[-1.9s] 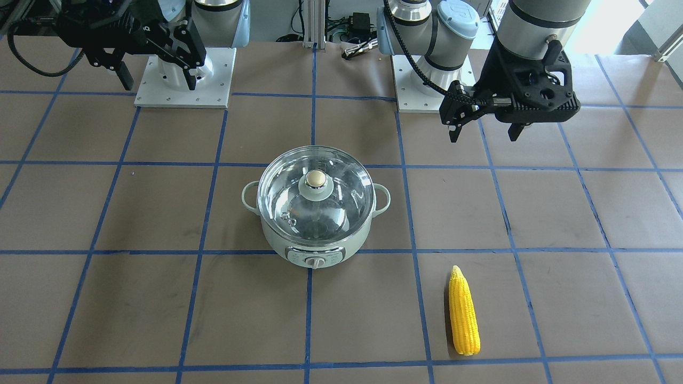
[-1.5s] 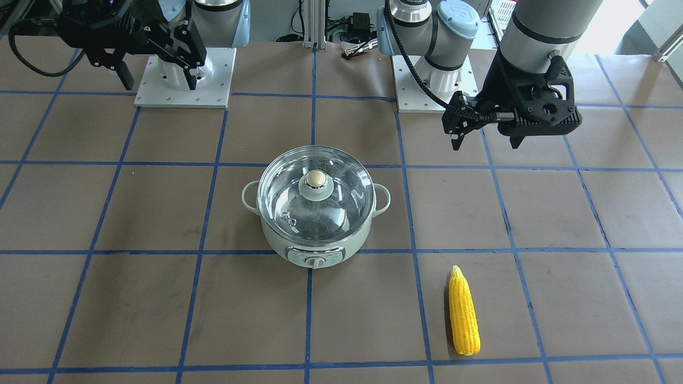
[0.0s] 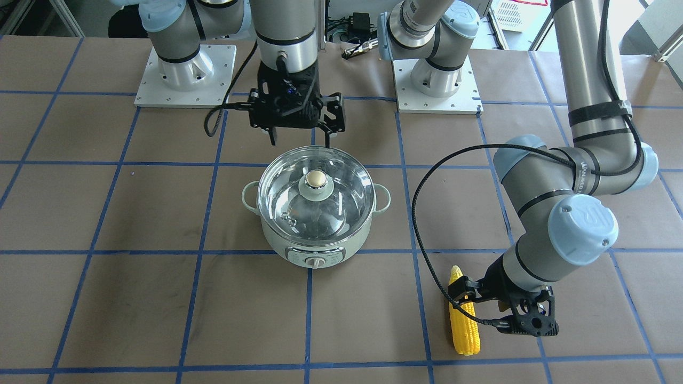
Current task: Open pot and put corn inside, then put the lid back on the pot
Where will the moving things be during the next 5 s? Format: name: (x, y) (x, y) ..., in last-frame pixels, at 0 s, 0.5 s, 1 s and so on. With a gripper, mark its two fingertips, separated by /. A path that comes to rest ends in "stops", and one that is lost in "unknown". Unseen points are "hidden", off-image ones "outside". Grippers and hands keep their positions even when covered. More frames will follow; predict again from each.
glass pot lid with knob: (316, 193) (316, 193) (316, 193) (301, 183) (274, 165) (248, 147) (221, 131) (194, 117) (168, 102) stops
yellow corn cob: (463, 311) (464, 311) (465, 311) (466, 295) (468, 270) (470, 244) (432, 226) (375, 211) (319, 196) (319, 200) (319, 204)
robot's left gripper: (497, 310)/(455, 308) (489, 327)/(449, 324) (488, 343)/(450, 340) (483, 349)/(461, 348) (498, 325)/(479, 324) (513, 286)/(494, 287) (434, 241)/(413, 242) (339, 210)/(319, 208) (324, 210)/(306, 206) (316, 218)/(297, 214) (348, 207)/(306, 201)
robot's right gripper: (315, 150)/(265, 147) (342, 181)/(298, 176) (336, 199)/(293, 192) (327, 200)/(292, 193) (325, 197)/(303, 192) (281, 165)/(256, 160) (188, 104)/(158, 101) (170, 97)/(140, 94) stops

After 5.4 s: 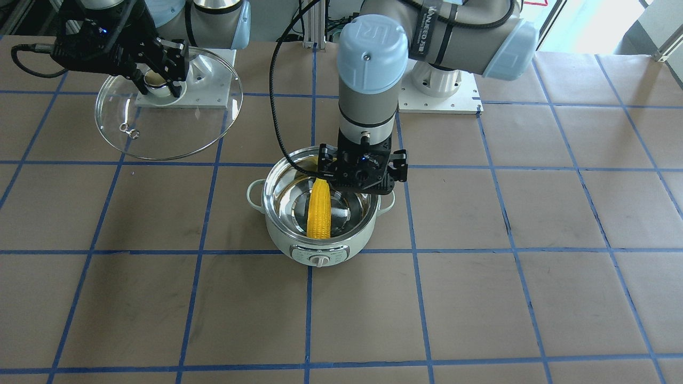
glass pot lid with knob: (169, 103) (171, 104) (193, 113) (258, 140) (315, 164) (318, 172) (320, 180) (322, 187) stops
robot's left gripper: (381, 193)/(334, 190) (481, 189)/(430, 195) (524, 179)/(471, 184) (527, 177)/(473, 181) (528, 177)/(474, 182) (527, 176)/(473, 180) (526, 176)/(472, 180) (525, 176)/(471, 180) (519, 178)/(465, 181) stops
robot's right gripper: (171, 98)/(141, 95) (173, 98)/(143, 95) (191, 108)/(163, 104) (279, 136)/(252, 132) (320, 163)/(296, 159) (327, 176)/(303, 172) (328, 183)/(305, 180) (328, 187)/(305, 184) stops

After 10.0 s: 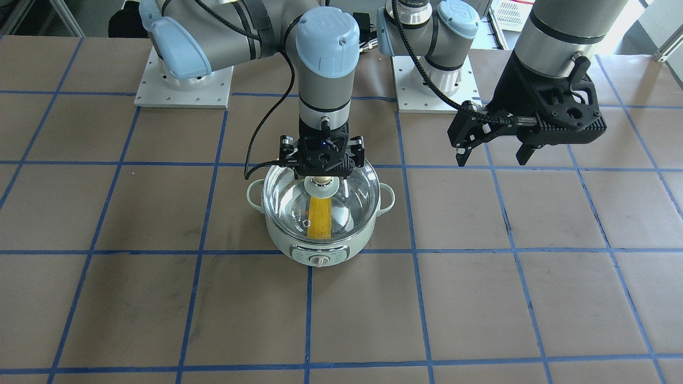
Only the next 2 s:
robot's right gripper: (336, 179)/(290, 179) (304, 135)/(252, 131) (219, 110)/(161, 102) (213, 102)/(155, 95) (220, 105)/(163, 100)

